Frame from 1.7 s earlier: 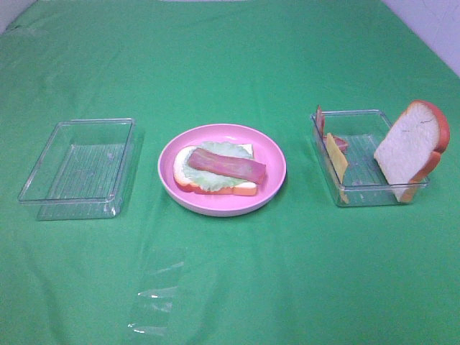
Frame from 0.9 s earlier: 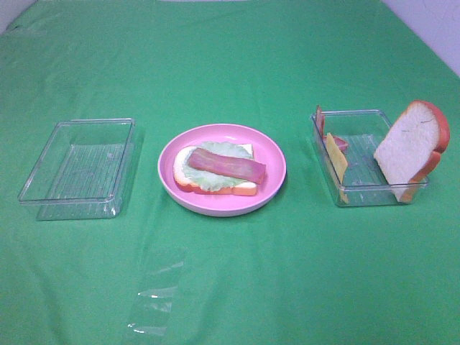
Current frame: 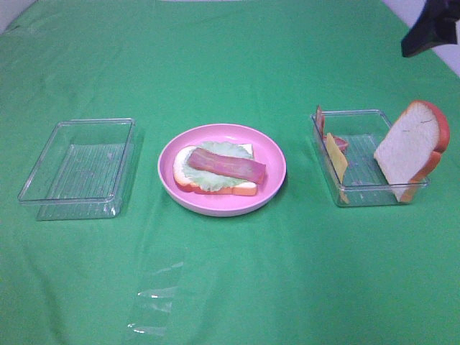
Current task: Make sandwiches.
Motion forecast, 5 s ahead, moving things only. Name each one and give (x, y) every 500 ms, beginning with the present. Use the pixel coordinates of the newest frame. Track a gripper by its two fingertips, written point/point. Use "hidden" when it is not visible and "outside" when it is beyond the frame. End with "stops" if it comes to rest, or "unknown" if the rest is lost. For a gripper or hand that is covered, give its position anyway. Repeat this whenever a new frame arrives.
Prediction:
bacon strip: (328, 133) (328, 133) (328, 133) (328, 133) (328, 133) (328, 133) (331, 134) (324, 82) (319, 42) (260, 66) (227, 99)
black robot gripper: (405, 57)/(459, 50) (323, 70)/(385, 60) (306, 93)/(365, 87) (293, 116)/(350, 115) (291, 116)/(345, 116) (309, 125)/(333, 124) (321, 128)/(328, 127) (328, 71)/(333, 69) (324, 28)/(329, 27) (262, 54)/(266, 52) (232, 86)/(236, 84)

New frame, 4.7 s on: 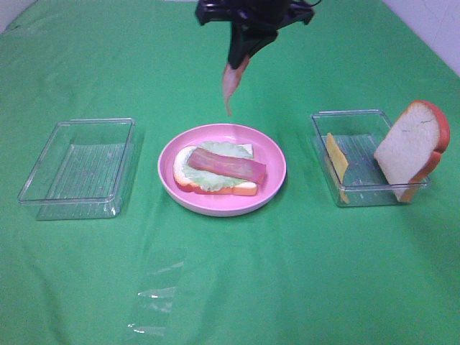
bacon strip: (233, 80) (224, 108) (215, 135) (206, 160) (209, 161) (211, 161) stops
black robot gripper: (234, 69)/(239, 67) (230, 95)/(234, 93) (226, 120)/(230, 118) (224, 143)/(229, 141) (246, 124)/(271, 116) (268, 105)/(312, 91) (293, 112)/(353, 93) (308, 160)/(367, 142) (303, 169)/(362, 152) (305, 170)/(354, 157) (316, 169)/(345, 161)

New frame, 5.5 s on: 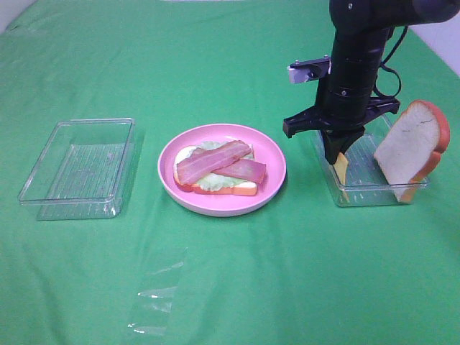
yellow cheese slice: (339, 165) (333, 128) (319, 103) (273, 121) (227, 139) (204, 159) (212, 164) (218, 167) stops
black robot gripper: (332, 164)/(338, 160) (332, 124)/(337, 120) (318, 100)/(323, 97) (274, 120)/(278, 116) (229, 139)/(233, 135) (212, 157)/(216, 154) (214, 162)/(236, 151) (229, 154)/(281, 131) (302, 107)/(353, 91) (374, 61)/(426, 51) (410, 38)/(459, 34)

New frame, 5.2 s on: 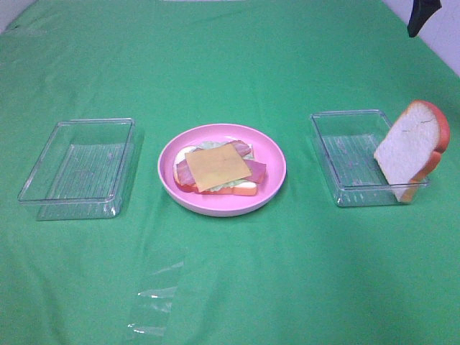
white bread slice: (412, 149) (412, 149) (410, 150) (403, 137) (394, 84) (299, 67) (217, 116) (204, 143) (214, 149) (219, 152) (219, 152)
black robot gripper: (412, 37)/(459, 34) (399, 126)/(459, 128) (391, 143)/(442, 147) (406, 131)/(426, 129) (398, 77)/(419, 75) (304, 62)/(324, 61) (220, 111)/(238, 110) (209, 134)/(236, 131) (223, 136)/(265, 128) (247, 91)/(302, 79) (313, 94)/(362, 79)

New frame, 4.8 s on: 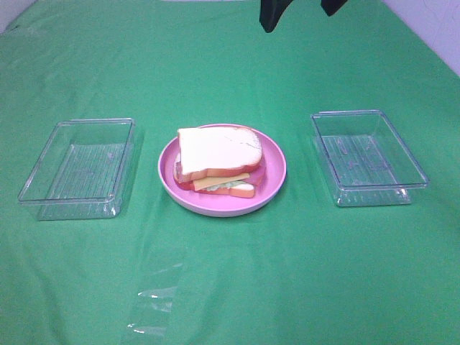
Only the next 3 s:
black robot gripper: (268, 32)/(330, 16) (381, 186)/(411, 174) (448, 277)/(459, 270) outside outside outside outside

